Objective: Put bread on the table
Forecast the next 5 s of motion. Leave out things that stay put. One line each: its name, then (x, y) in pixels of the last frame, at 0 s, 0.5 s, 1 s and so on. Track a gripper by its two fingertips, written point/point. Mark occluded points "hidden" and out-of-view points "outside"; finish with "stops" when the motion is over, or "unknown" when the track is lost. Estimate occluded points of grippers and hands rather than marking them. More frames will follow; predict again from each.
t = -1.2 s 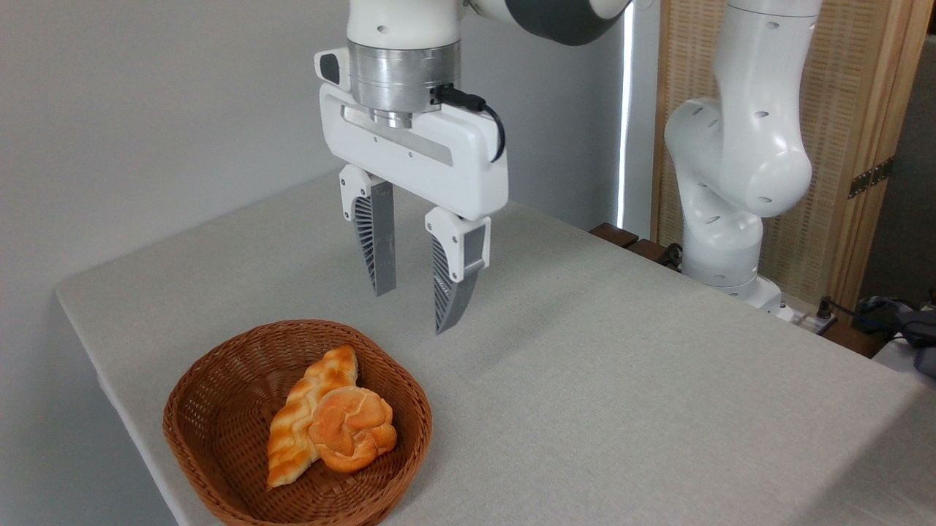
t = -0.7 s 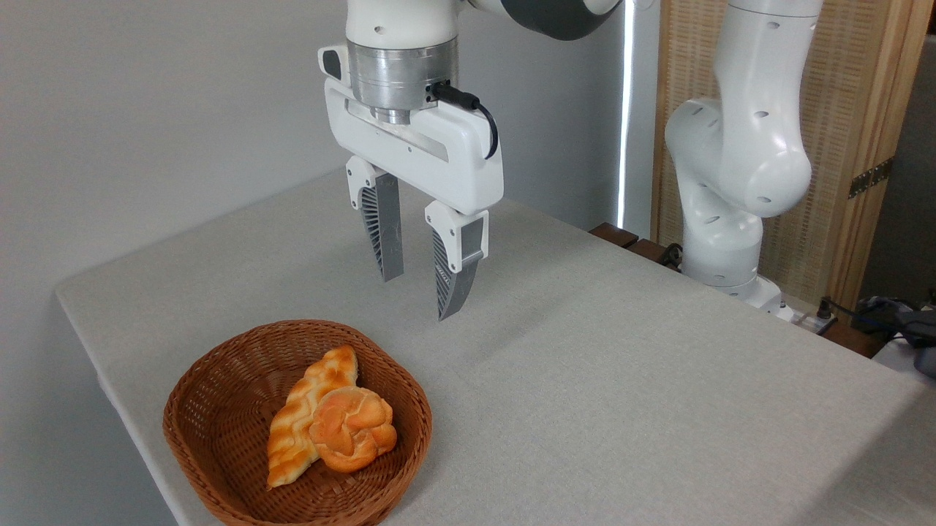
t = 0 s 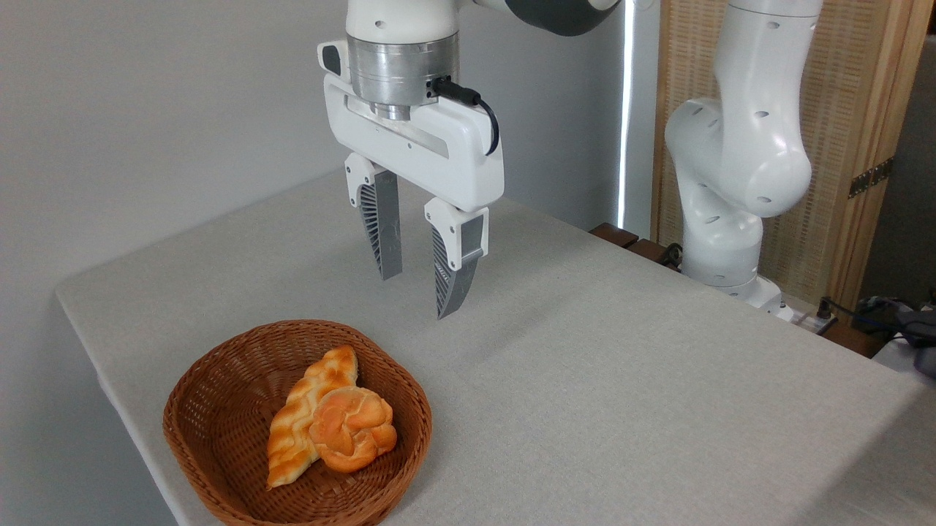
robot gripper: (388, 278)/(440, 319) (389, 278)/(442, 319) (388, 276)/(440, 317) (386, 275)/(439, 316) (386, 275)/(437, 316) (388, 282)/(440, 323) (386, 286)/(436, 327) (385, 291)/(434, 330) (350, 330)/(395, 373) (338, 359)/(377, 399) (326, 387)/(358, 426)

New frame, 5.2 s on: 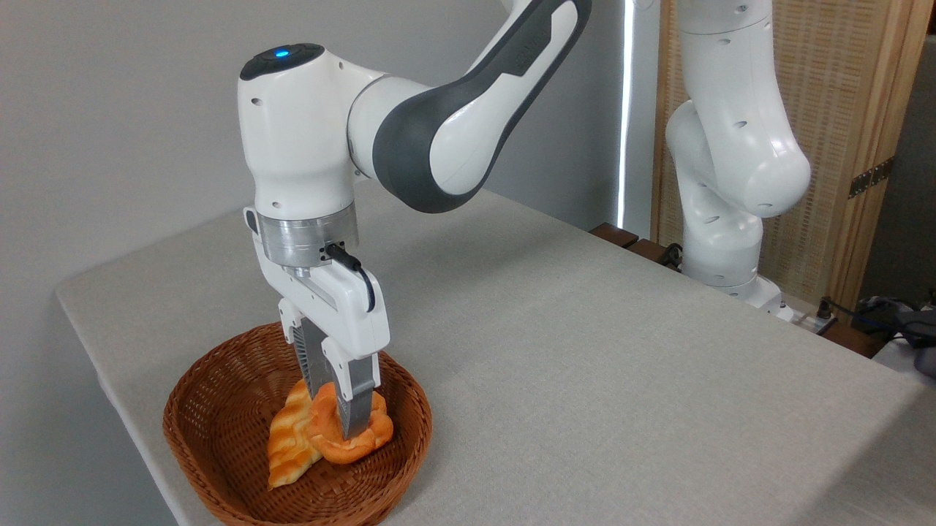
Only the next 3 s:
round knotted bread roll: (350, 422) (351, 398) (386, 363) (453, 325) (460, 335) (467, 345) (471, 351)
robot gripper: (322, 399)/(351, 437) (328, 382)/(351, 409) (366, 353)/(384, 372) (429, 311)/(448, 330) (409, 294)/(435, 321) (389, 277)/(423, 312) (377, 267)/(415, 307)

